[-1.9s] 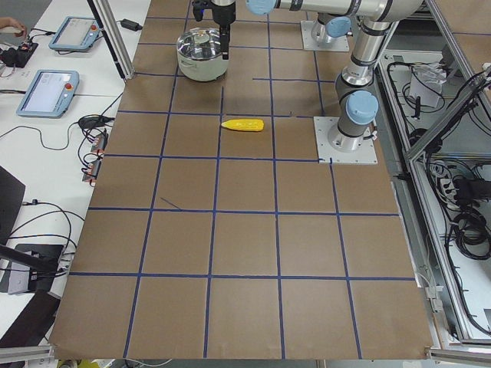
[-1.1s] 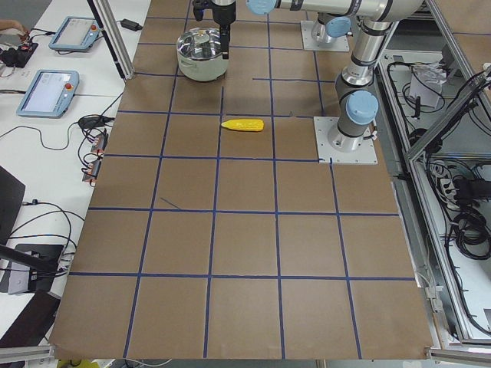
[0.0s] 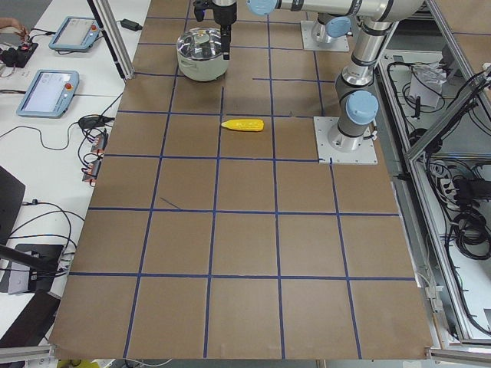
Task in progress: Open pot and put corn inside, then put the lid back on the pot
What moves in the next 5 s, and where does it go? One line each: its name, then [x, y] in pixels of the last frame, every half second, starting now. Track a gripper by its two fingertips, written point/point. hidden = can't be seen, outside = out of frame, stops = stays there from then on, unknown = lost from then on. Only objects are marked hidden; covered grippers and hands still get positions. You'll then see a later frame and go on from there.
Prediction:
glass pot lid: [201, 43] [201, 43] [201, 43] [201, 43] [201, 43] [201, 43] [201, 43] [201, 43] [201, 39] [199, 23] [198, 9]
robot's right gripper: outside outside outside [205, 19]/[209, 8] [200, 34]/[203, 23] [198, 38]/[201, 27] [198, 40]/[201, 30] [199, 40]/[201, 32] [201, 42]/[202, 36] [200, 31]/[201, 25] [198, 2]/outside

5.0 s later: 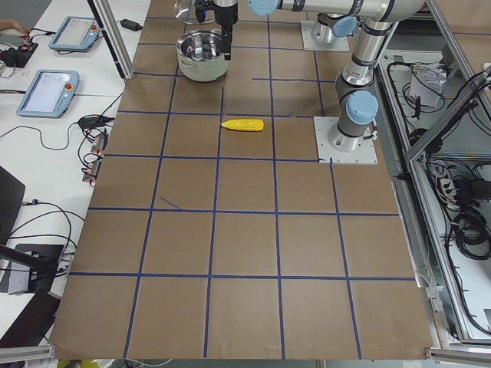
yellow corn cob: [243, 125] [243, 125] [243, 125] [243, 125] [243, 125] [243, 125] [240, 122] [233, 116] [223, 102] [207, 72] [202, 58]
glass pot lid: [198, 9] hidden hidden hidden hidden hidden [226, 0] [226, 0] [226, 0] hidden hidden
robot's left gripper: [228, 61]/[228, 45] [228, 60]/[228, 45] [229, 63]/[229, 48] [229, 80]/[230, 65] [237, 109]/[239, 94] [247, 126]/[248, 111] [249, 132]/[249, 118] [245, 128]/[245, 122] [228, 108]/[229, 102] [212, 74]/[213, 68] [206, 51]/[206, 44]
robot's right gripper: [198, 5]/outside outside outside outside stops

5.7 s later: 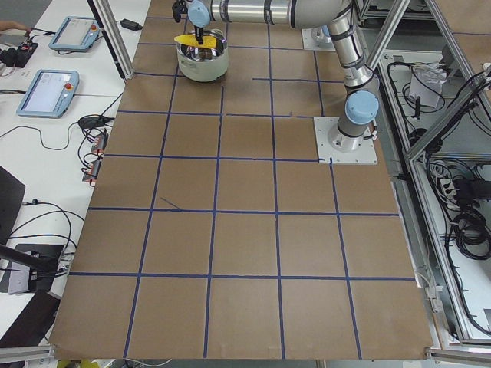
yellow corn cob: [196, 41] [197, 46] [198, 52] stops
glass pot lid: hidden hidden hidden hidden hidden [206, 27] [202, 39] [202, 42] stops
robot's left gripper: [201, 44]/[201, 41] [201, 50]/[201, 44] [200, 50]/[200, 36] [199, 53]/[201, 39] [213, 66]/[216, 50] [222, 66]/[224, 50] [225, 68]/[227, 53] [227, 67]/[228, 52] [232, 61]/[232, 45] stops
robot's right gripper: outside outside outside outside [216, 3]/outside [202, 27]/[204, 21] [202, 37]/[203, 31] [202, 39]/[203, 32] stops

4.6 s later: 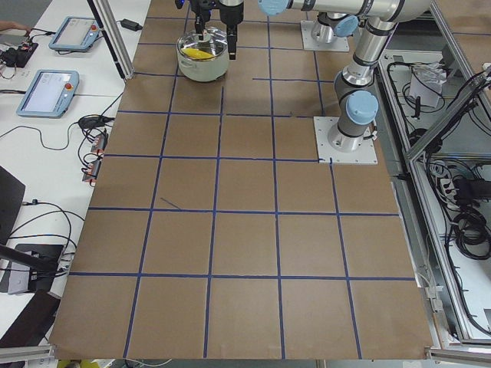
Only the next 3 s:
robot's right gripper: [201, 41]/[203, 35] [201, 41]/[202, 34] [197, 41]/[199, 34] [195, 37]/[197, 29] [202, 4]/outside outside outside

